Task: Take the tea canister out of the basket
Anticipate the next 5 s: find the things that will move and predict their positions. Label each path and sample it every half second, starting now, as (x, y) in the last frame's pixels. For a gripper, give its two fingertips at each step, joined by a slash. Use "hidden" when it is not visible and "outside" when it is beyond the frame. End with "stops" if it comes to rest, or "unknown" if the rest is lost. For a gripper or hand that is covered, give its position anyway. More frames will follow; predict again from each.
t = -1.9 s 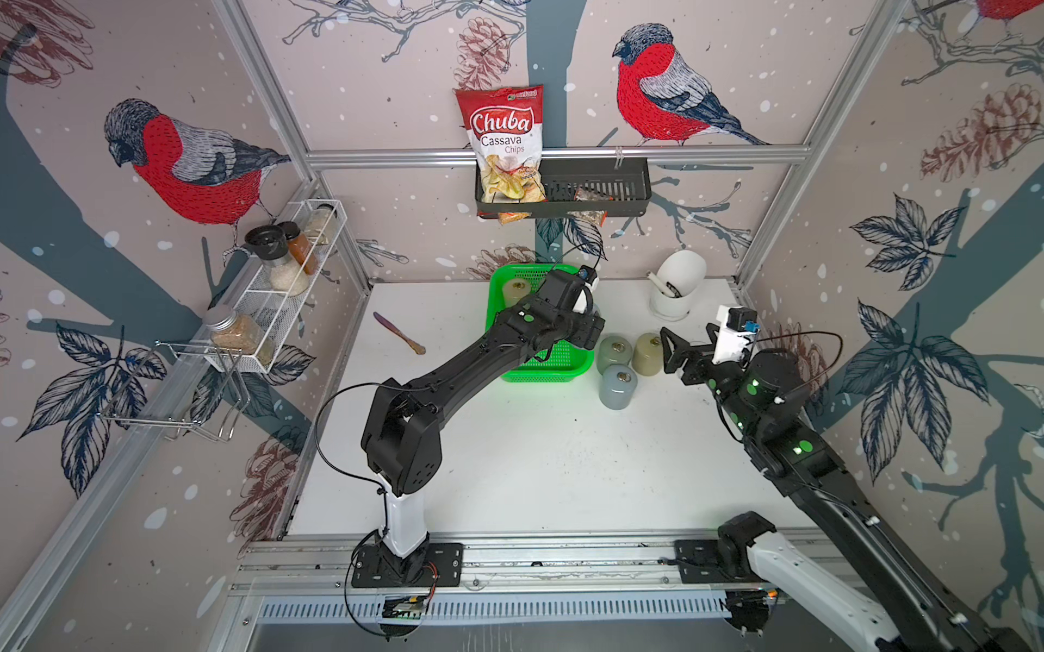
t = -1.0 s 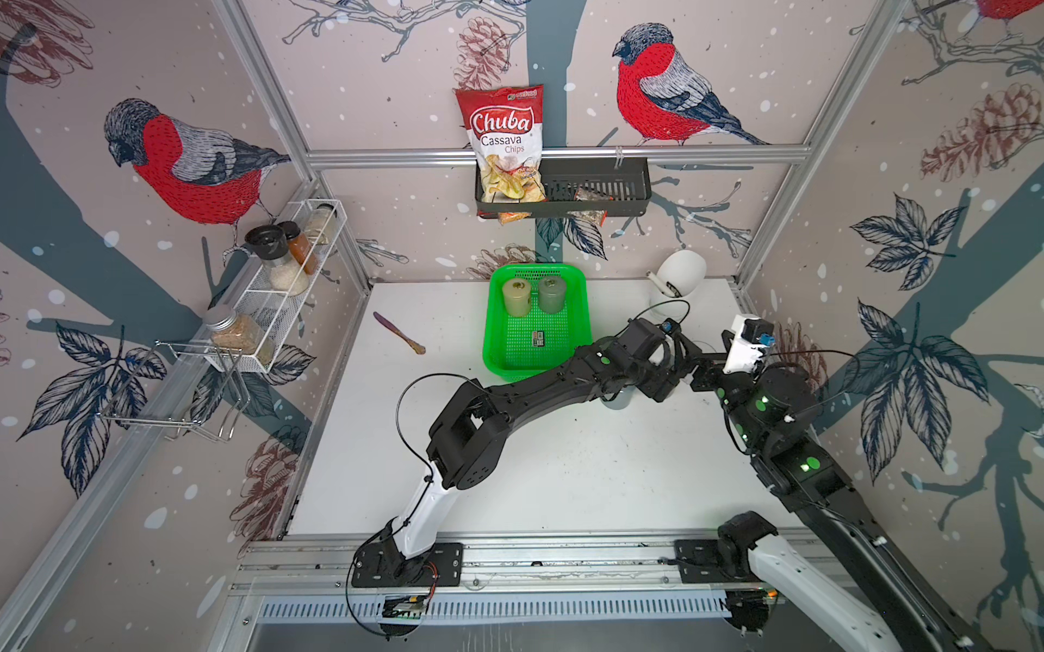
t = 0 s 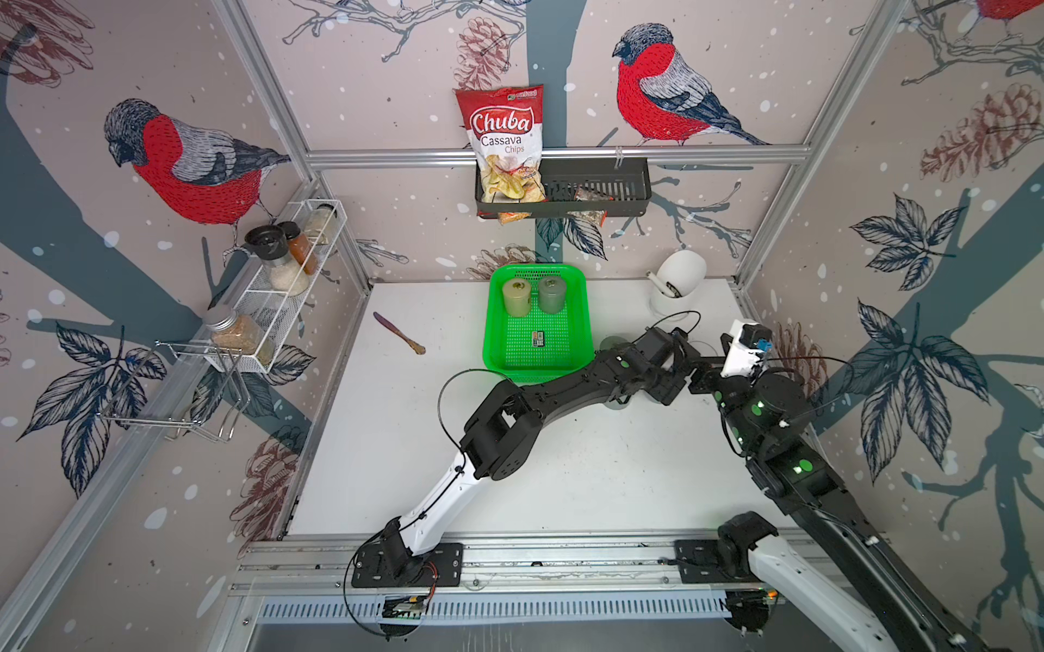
robot's left gripper: (653, 366)/(681, 387) (652, 368)/(679, 389) (651, 367)/(678, 389) (652, 365)/(678, 387) (651, 365)/(678, 387) (651, 365)/(678, 387) (651, 365)/(678, 387) (650, 360)/(680, 386) (653, 331)/(686, 358) (559, 287)/(597, 302) (507, 270)/(543, 276)

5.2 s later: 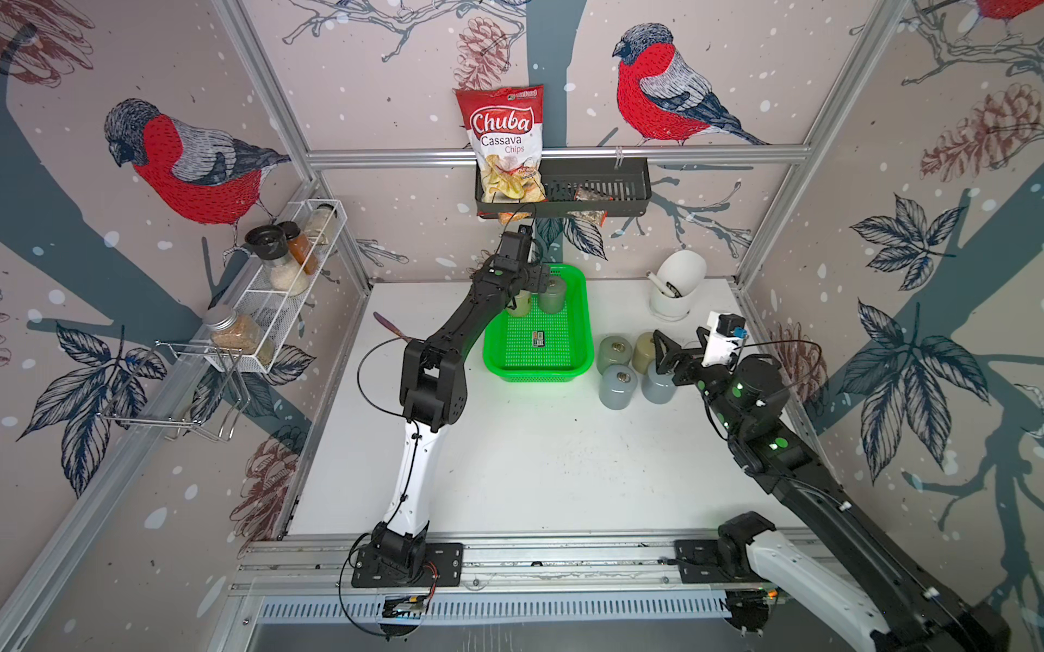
yellow tea canister: (517, 297) (517, 297) (517, 297) (517, 297) (521, 303) (524, 310) (524, 310) (524, 310) (524, 310) (523, 312) (528, 318)
robot's left gripper: (509, 268)/(542, 274) (502, 275)/(533, 281) (503, 284)/(534, 290) (504, 283)/(534, 290) (513, 295)/(540, 303) (511, 304)/(540, 311) (510, 291)/(540, 298) (511, 296)/(540, 304) (511, 295)/(540, 303) (513, 298)/(537, 305) (510, 305)/(537, 312)
robot's right gripper: (656, 333)/(698, 330) (646, 331)/(687, 328) (644, 332)/(684, 328) (640, 332)/(680, 329) (638, 332)/(677, 328) stops

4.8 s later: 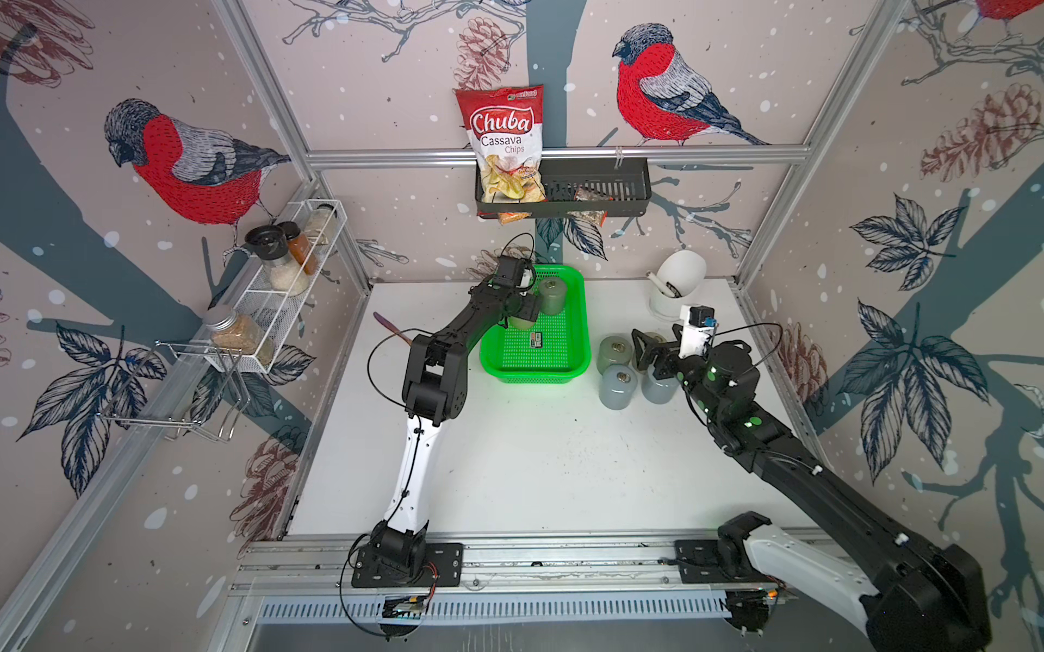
yellow tea canister: (522, 313) (537, 326) (589, 353) (621, 395) (625, 412) hidden hidden hidden hidden hidden hidden
robot's left gripper: (511, 301)/(537, 308) (522, 312)/(551, 321) (571, 328)/(603, 346) (607, 385)/(636, 412) (609, 399)/(637, 424) (610, 403)/(637, 428) (609, 406)/(636, 431) (614, 404)/(641, 429) stops
robot's right gripper: (633, 332)/(673, 327) (632, 332)/(671, 324) (650, 339)/(691, 331) (654, 341)/(696, 335) (653, 344)/(696, 339) (659, 341)/(702, 338) stops

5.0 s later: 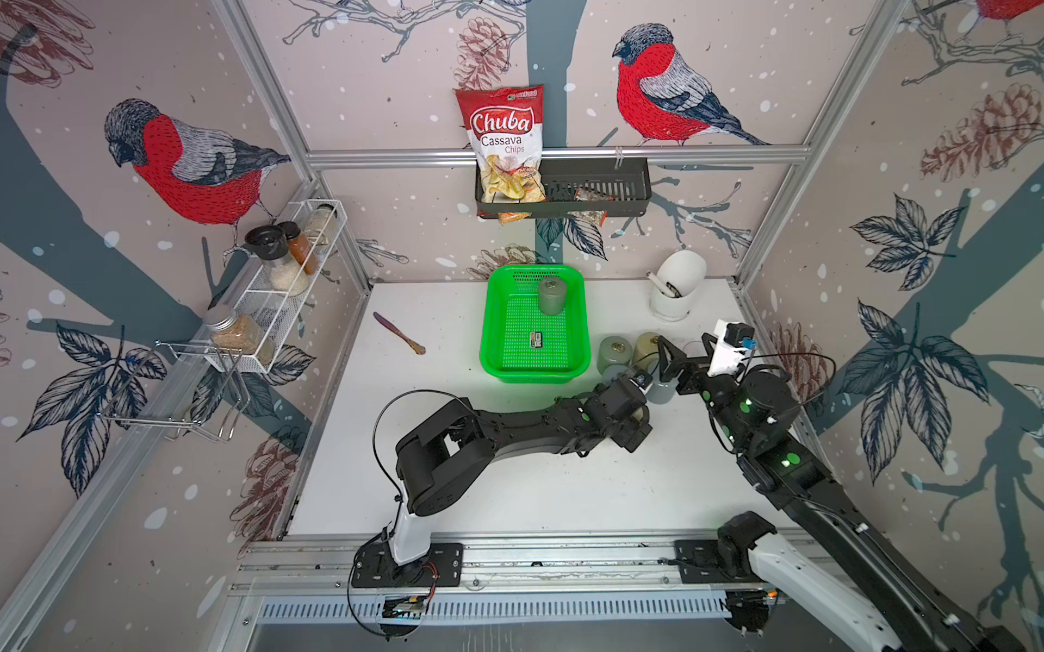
robot's left gripper: (612, 398)/(644, 427) (616, 391)/(649, 419) (600, 368)/(637, 396) (532, 308)/(572, 321) (528, 270)/(562, 279) (530, 261)/(562, 269) (533, 277)/(563, 284) (541, 281)/(569, 288) (541, 288)/(569, 295) (543, 288)/(565, 294) (540, 295)/(565, 303)

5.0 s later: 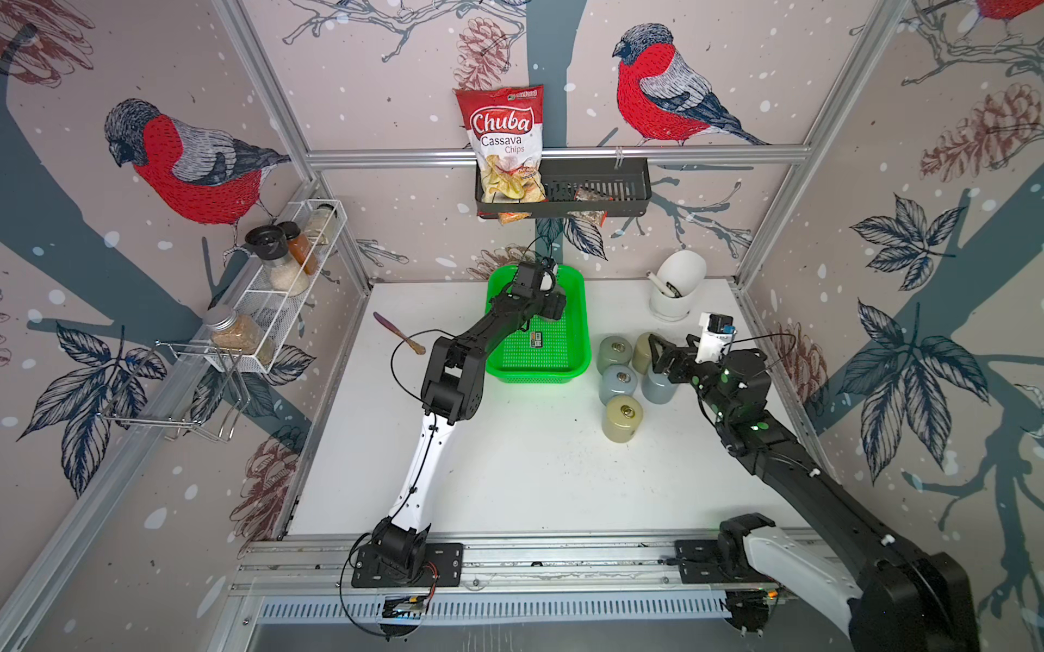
green tea canister: (551, 300) (551, 300) (581, 298) (619, 340) (657, 381) (672, 407) (672, 412) (677, 411) (680, 411) stops
robot's left gripper: (540, 295)/(565, 303) (537, 294)/(564, 304) (565, 290)/(595, 307) (603, 328)/(631, 353) (638, 368)/(664, 396) (657, 392)/(682, 422) (659, 398)/(684, 427) (663, 397)/(688, 425) (666, 396)/(691, 425) stops
robot's right gripper: (651, 337)/(687, 337) (658, 335)/(695, 334) (671, 333)/(709, 331) (683, 335)/(723, 337) (697, 329)/(740, 337) (745, 322)/(786, 345) (747, 330)/(784, 354) (741, 332)/(777, 354) stops

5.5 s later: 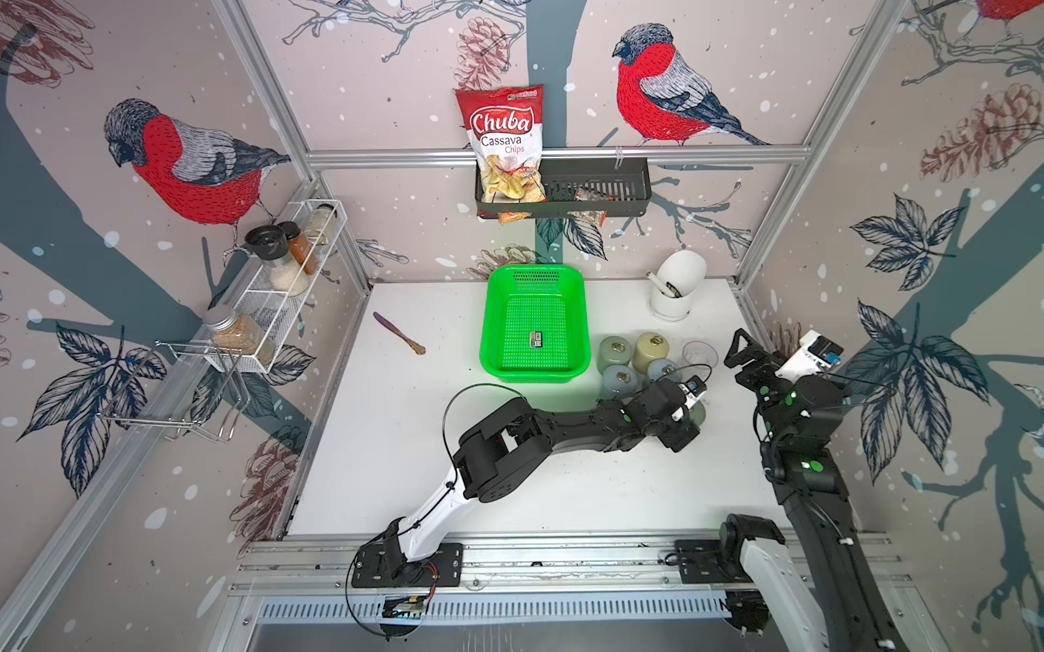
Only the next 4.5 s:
robot's left gripper: (673, 401)/(697, 430) (673, 401)/(698, 430) (674, 402)/(699, 430) (674, 402)/(698, 430) (672, 400)/(701, 432) (683, 383)/(715, 416) (665, 359)/(701, 394) (581, 360)/(619, 385) stops
robot's right gripper: (739, 331)/(775, 352) (739, 332)/(774, 353) (737, 331)/(772, 352) (738, 331)/(773, 351) (738, 332)/(774, 351) (747, 322)/(784, 342) (728, 344)/(757, 371) (713, 388)/(723, 412) (716, 409)/(717, 411) (706, 412)/(707, 414)

